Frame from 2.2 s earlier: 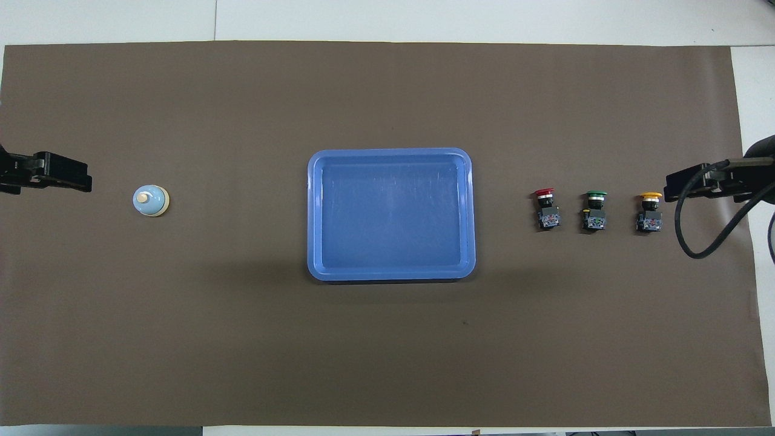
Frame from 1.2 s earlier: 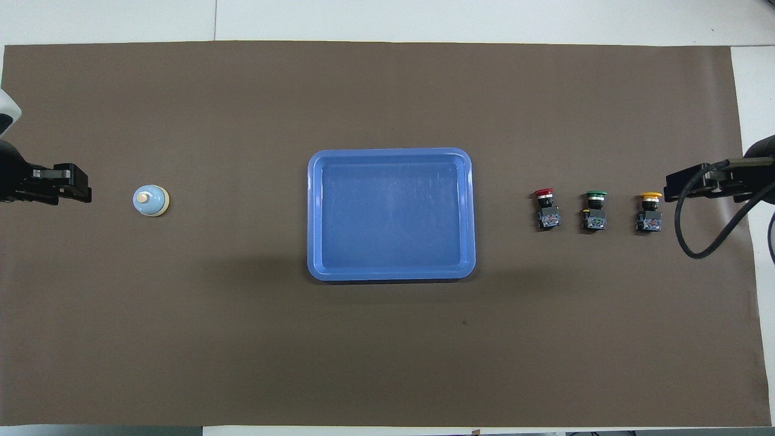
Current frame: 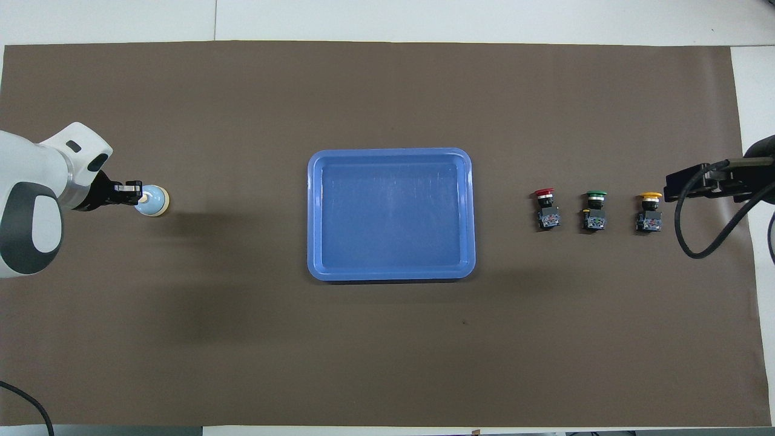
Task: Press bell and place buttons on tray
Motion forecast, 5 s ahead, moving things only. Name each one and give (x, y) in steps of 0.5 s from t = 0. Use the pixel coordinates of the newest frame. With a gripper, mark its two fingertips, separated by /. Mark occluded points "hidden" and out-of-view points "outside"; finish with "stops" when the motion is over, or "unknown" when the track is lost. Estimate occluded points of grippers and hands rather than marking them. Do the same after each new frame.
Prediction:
robot's left gripper: (122, 197)/(121, 197) (130, 193)/(130, 194) (134, 194)/(133, 194) (95, 177)/(83, 179) (73, 197)/(12, 203) (63, 212)/outside (74, 212)/(8, 218) (82, 206)/(15, 210) (75, 205)/(7, 209) stops
robot's right gripper: (737, 193)/(671, 193) (737, 193)/(671, 193) (737, 193)/(671, 193) (737, 193)/(671, 193) (737, 193)/(671, 193) (737, 193)/(671, 193) (746, 194)/(680, 192) (764, 192)/(699, 187) (767, 189)/(710, 182) (707, 193)/(658, 191) (683, 210)/(636, 212)

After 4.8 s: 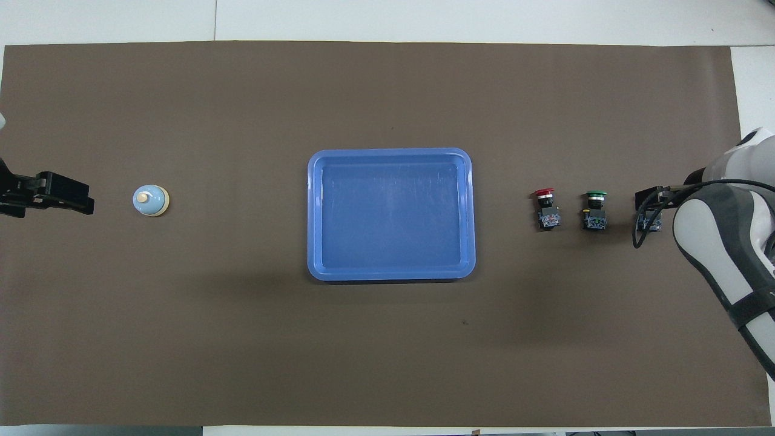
yellow push button: (649, 212) (649, 212) (648, 211) (646, 209) (634, 194) (568, 186) hidden hidden hidden hidden (432, 222)
robot's right gripper: (688, 203)/(640, 204) (689, 217)/(644, 219) (679, 218)/(636, 218) (670, 219)/(638, 219) (645, 200)/(626, 202) (580, 196)/(559, 196) (479, 206)/(458, 204) (437, 212)/(418, 209) (442, 226)/(423, 224) (472, 217)/(428, 215) (576, 186)/(529, 183)

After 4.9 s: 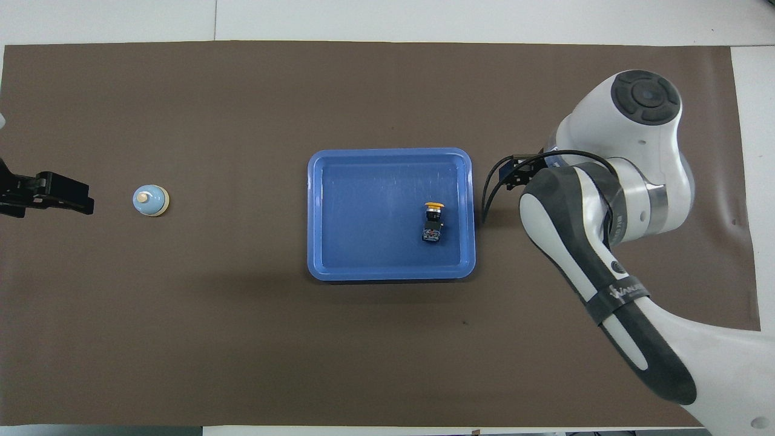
green push button: hidden (595, 212) (595, 212) (595, 212) (597, 204) (520, 191) hidden hidden hidden hidden (398, 226)
robot's right gripper: (561, 185)/(514, 183) (620, 192)/(574, 186) (620, 210)/(576, 205) (622, 218)/(580, 214) (607, 214)/(589, 213) (540, 192)/(520, 193) (440, 214)/(421, 214) (415, 223)/(397, 222) (411, 228)/(392, 227) (411, 234)/(388, 233) (486, 202)/(438, 200)

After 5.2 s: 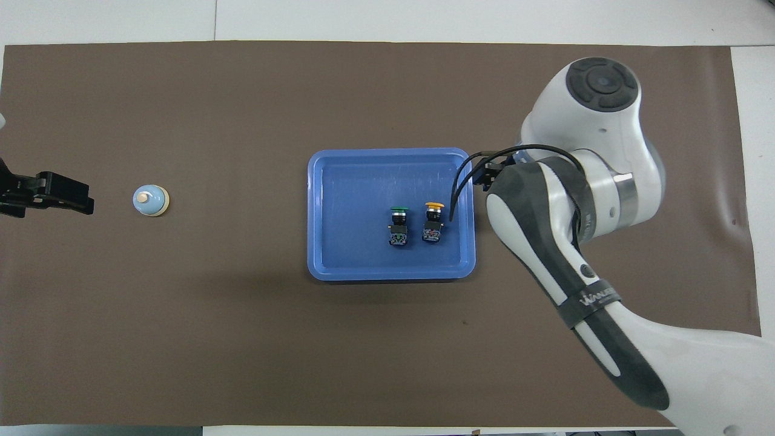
red push button: hidden (547, 210) (547, 210) (547, 210) (547, 209) (533, 204) (488, 192) hidden hidden hidden (360, 218)
robot's right gripper: (535, 187)/(487, 185) (583, 186)/(537, 189) (580, 200)/(536, 204) (580, 208)/(537, 209) (568, 213)/(528, 213) (552, 210)/(534, 210) (505, 198)/(485, 199) (402, 210)/(382, 209) (373, 220)/(354, 218) (384, 227)/(344, 223) (438, 185)/(388, 179)

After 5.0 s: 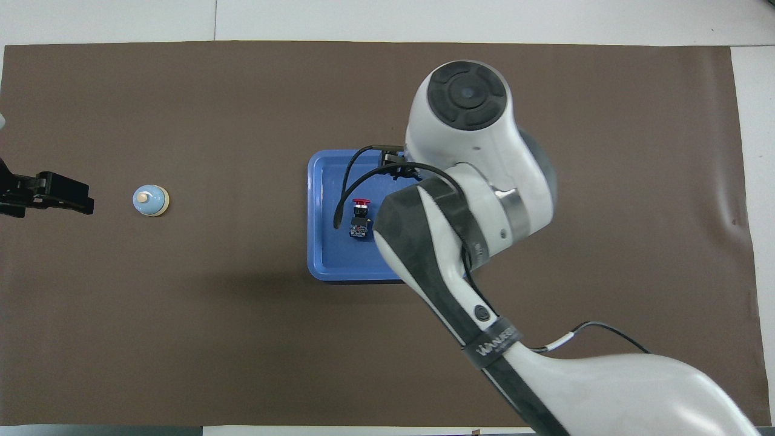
robot's left gripper: (74, 205)/(6, 209) (74, 205)/(6, 209) (76, 199)/(24, 206) (100, 198)/(100, 198) (123, 190)/(122, 191) (126, 192)/(126, 192) (111, 185)/(87, 188) (101, 211)/(40, 216) (113, 221)/(51, 224) (104, 206)/(40, 208) (110, 204)/(46, 205)
robot's right gripper: (450, 180)/(399, 174) (607, 147)/(545, 147) (714, 179)/(648, 182) (747, 185)/(682, 186) (748, 186)/(682, 187) (743, 191)/(677, 192) (739, 191)/(673, 193) (728, 190)/(663, 194) (729, 191)/(664, 193) stops

